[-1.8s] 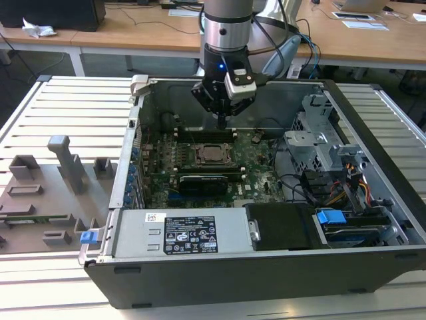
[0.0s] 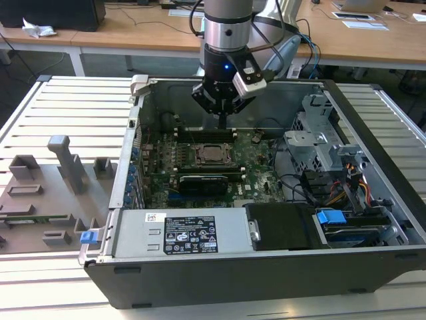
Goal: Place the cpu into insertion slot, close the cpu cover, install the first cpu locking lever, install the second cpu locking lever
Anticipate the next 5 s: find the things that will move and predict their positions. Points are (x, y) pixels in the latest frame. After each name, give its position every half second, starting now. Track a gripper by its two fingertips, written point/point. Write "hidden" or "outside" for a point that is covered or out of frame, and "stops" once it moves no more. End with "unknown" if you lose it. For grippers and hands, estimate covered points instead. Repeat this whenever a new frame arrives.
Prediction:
gripper: (222, 128)/(222, 128) (222, 128)/(222, 128) (222, 128)/(222, 128) (222, 128)/(222, 128) (217, 128)/(217, 128) (210, 128)/(210, 128) (207, 128)/(207, 128) (207, 128)/(207, 128) (204, 128)/(204, 128) (199, 128)/(198, 128) (186, 126)/(185, 126)

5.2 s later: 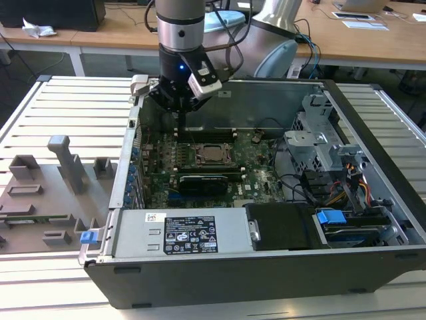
first metal CPU locking lever: (192, 137) (192, 137) (192, 137) (194, 136) (195, 135) (201, 135) (208, 138) stops
gripper: (183, 125)/(182, 125) (174, 125)/(174, 125) (177, 124)/(177, 124) (182, 124)/(181, 124) (190, 125)/(190, 125) (199, 125)/(198, 125) (202, 126)/(202, 126) (203, 126)/(203, 126) (203, 129)/(203, 129) (203, 134)/(202, 134) (202, 137)/(202, 137)

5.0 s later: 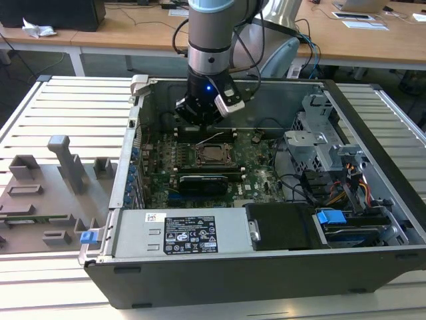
gripper: (202, 137)/(202, 137) (203, 137)/(203, 137) (205, 138)/(205, 138) (210, 139)/(209, 139) (213, 140)/(213, 140) (215, 141)/(215, 141) (215, 142)/(215, 142) (215, 143)/(215, 143) (215, 143)/(215, 143) (215, 143)/(215, 143) (216, 139)/(216, 139)

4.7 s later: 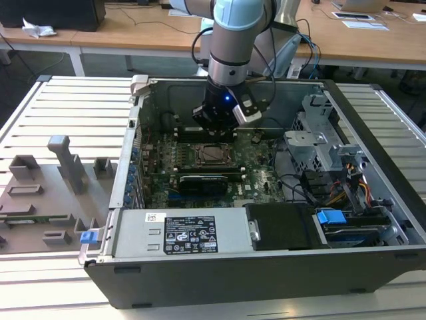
gripper: (216, 142)/(215, 142) (216, 141)/(215, 141) (215, 147)/(215, 147) (215, 153)/(215, 153) (216, 151)/(216, 151) (217, 143)/(216, 143) (217, 139)/(217, 139) (217, 139)/(217, 139) (217, 139)/(217, 139) (217, 138)/(217, 138) (233, 139)/(233, 139)

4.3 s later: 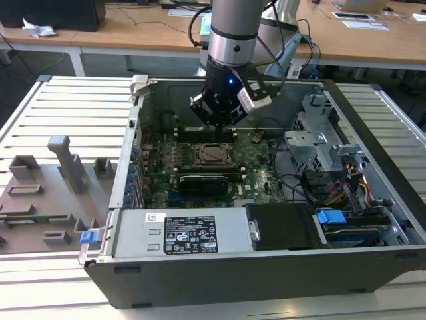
gripper: (217, 138)/(217, 138) (224, 139)/(224, 139) (235, 139)/(234, 139) (233, 140)/(233, 140) (228, 147)/(228, 147) (223, 156)/(222, 156) (220, 160)/(219, 160) (208, 162)/(208, 162) (202, 166)/(202, 166) (200, 164)/(200, 164) (195, 165)/(195, 165)

